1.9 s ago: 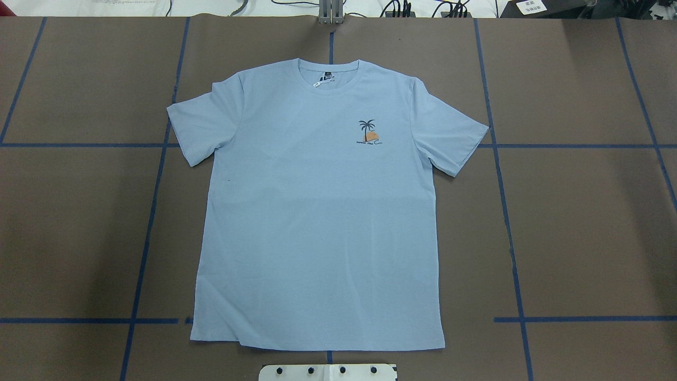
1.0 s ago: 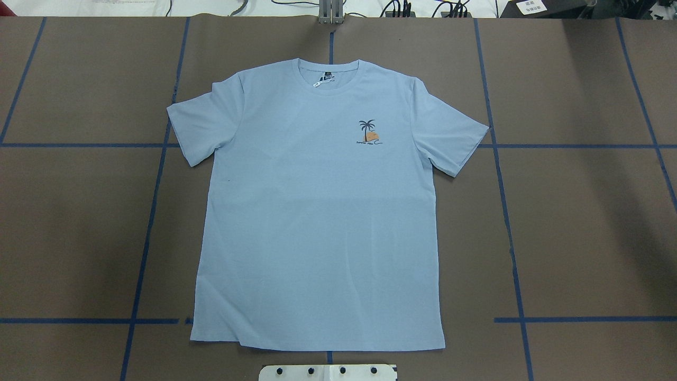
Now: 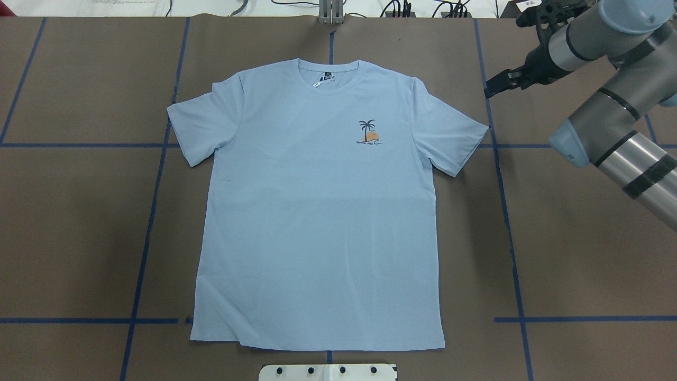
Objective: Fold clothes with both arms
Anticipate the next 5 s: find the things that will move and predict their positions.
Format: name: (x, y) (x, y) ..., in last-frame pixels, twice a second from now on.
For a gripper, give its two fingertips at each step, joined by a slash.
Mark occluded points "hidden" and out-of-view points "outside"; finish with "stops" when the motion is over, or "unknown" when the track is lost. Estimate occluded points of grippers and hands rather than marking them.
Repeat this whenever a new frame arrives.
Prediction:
robot's left gripper: outside outside outside outside outside outside outside outside outside outside (76, 92)/(114, 94)
robot's right gripper: (489, 95)/(521, 87) (467, 117)/(498, 109) (466, 126)/(498, 118) (467, 130)/(497, 123) (470, 130)/(486, 126) (474, 128)/(475, 128) (445, 120)/(446, 120) (383, 118)/(384, 118) (359, 93)/(363, 92) (340, 93)/(373, 90) (364, 108)/(405, 106)

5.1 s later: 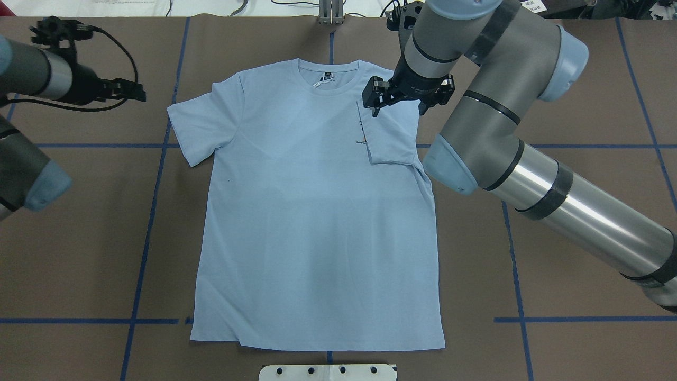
robot's left gripper: (103, 97)/(140, 97) (143, 105)/(179, 101) (151, 106)/(186, 103) (157, 108)/(189, 105) (157, 111)/(185, 108) (163, 110)/(182, 108) (176, 106)/(177, 106) (207, 101)/(207, 101) (285, 109)/(285, 109) (286, 100)/(297, 96) (266, 112)/(300, 100)
robot's right gripper: (372, 112)/(415, 111) (383, 120)/(427, 119) (383, 123)/(426, 121) (383, 124)/(426, 122) (383, 125)/(425, 123) (383, 126)/(426, 124) (386, 127)/(428, 125) (388, 127)/(430, 126) (394, 130)/(435, 128) stops

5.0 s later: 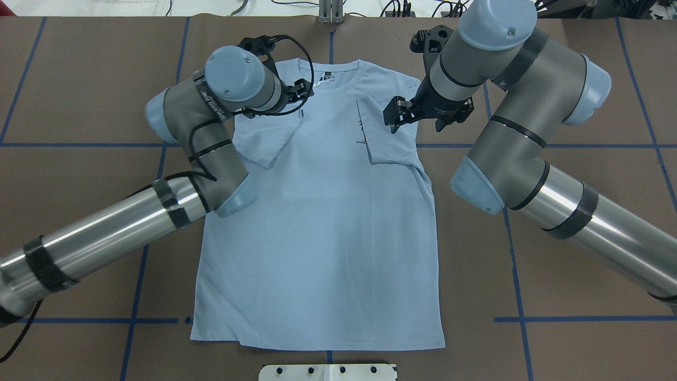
robot's left gripper: (268, 111)/(302, 99) (219, 144)/(256, 137) (169, 180)/(211, 174) (162, 190)/(205, 185) (163, 190)/(206, 185) (165, 189)/(208, 184) (165, 189)/(209, 184) (165, 189)/(209, 184) (164, 194)/(207, 189) (169, 254)/(212, 244) (176, 310)/(218, 295)
robot's right gripper: (394, 130)/(435, 129) (393, 171)/(435, 173) (399, 262)/(441, 266) (412, 320)/(455, 324) (418, 335)/(461, 340) (419, 339)/(455, 343) (430, 343)/(440, 344) (432, 344)/(436, 344) (433, 344)/(434, 345) (430, 335)/(431, 335) (428, 331)/(429, 331)

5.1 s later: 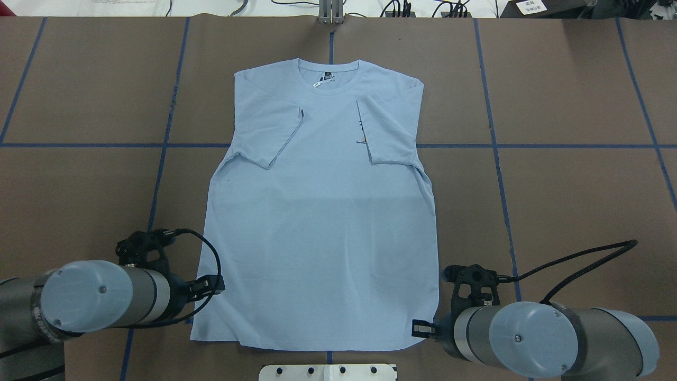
light blue T-shirt: (322, 210) (322, 210) (322, 210) (322, 210) (322, 211) (319, 221) (319, 236) (327, 259) (329, 264) (327, 233) (325, 218)
robot's left gripper: (177, 317)/(218, 303) (180, 333)/(216, 319) (185, 336)/(213, 326) (193, 334)/(207, 329) (201, 333)/(202, 333) (194, 348)/(196, 347) (198, 373)/(200, 373) outside outside (194, 345)/(195, 344) (209, 271)/(210, 270)
robot's right gripper: (428, 331)/(429, 331) (428, 330)/(429, 330) (428, 330)/(429, 330) (429, 329)/(430, 329) (430, 329)/(431, 329) (436, 329)/(437, 329) (458, 351)/(459, 352) outside (483, 364)/(485, 364) (463, 287)/(465, 287) (452, 224)/(453, 225)

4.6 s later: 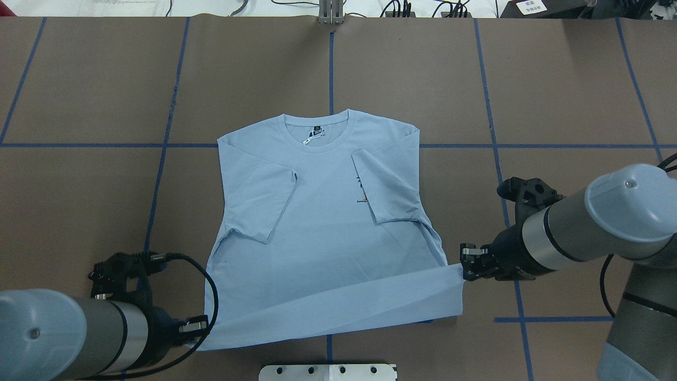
light blue T-shirt: (327, 229) (325, 216) (323, 205) (323, 194) (324, 189) stops
robot's left gripper: (194, 336)/(196, 335) (211, 259)/(213, 259) (200, 202)/(201, 201) (200, 175)/(201, 174) (201, 156)/(203, 155) (204, 146)/(205, 146) (212, 139)/(213, 139) (205, 140)/(230, 131) (206, 138)/(245, 122) (218, 154)/(256, 135) (220, 161)/(258, 141)
robot's right gripper: (464, 278)/(465, 278) (449, 217)/(450, 218) (434, 170)/(435, 171) (431, 132)/(432, 132) (433, 113)/(434, 114) (428, 107)/(429, 107) (421, 108)/(422, 109) (410, 110)/(428, 116) (403, 125)/(440, 137) (424, 199)/(461, 205) (421, 224)/(455, 227)

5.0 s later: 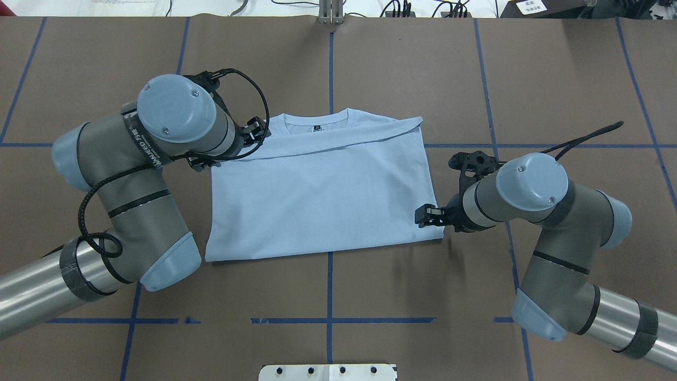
light blue T-shirt: (325, 187) (325, 187) (325, 187) (325, 187) (337, 198) (367, 226) (396, 265) (404, 279) stops
robot's left gripper: (220, 161)/(258, 141) (220, 161)/(258, 142) (220, 161)/(258, 142) (221, 162)/(259, 143) (222, 162)/(260, 143) (224, 169)/(263, 150) (226, 170)/(264, 152) (231, 177)/(270, 160) (245, 249)/(282, 226) (254, 313)/(288, 286) (254, 306)/(285, 281)
robot's right gripper: (421, 223)/(455, 227) (419, 226)/(449, 229) (422, 227)/(446, 230) (435, 229)/(437, 229) (443, 237)/(444, 237) (479, 296)/(480, 296) (500, 374)/(501, 374) outside (443, 289)/(486, 297) (433, 236)/(475, 247) (432, 231)/(474, 243)

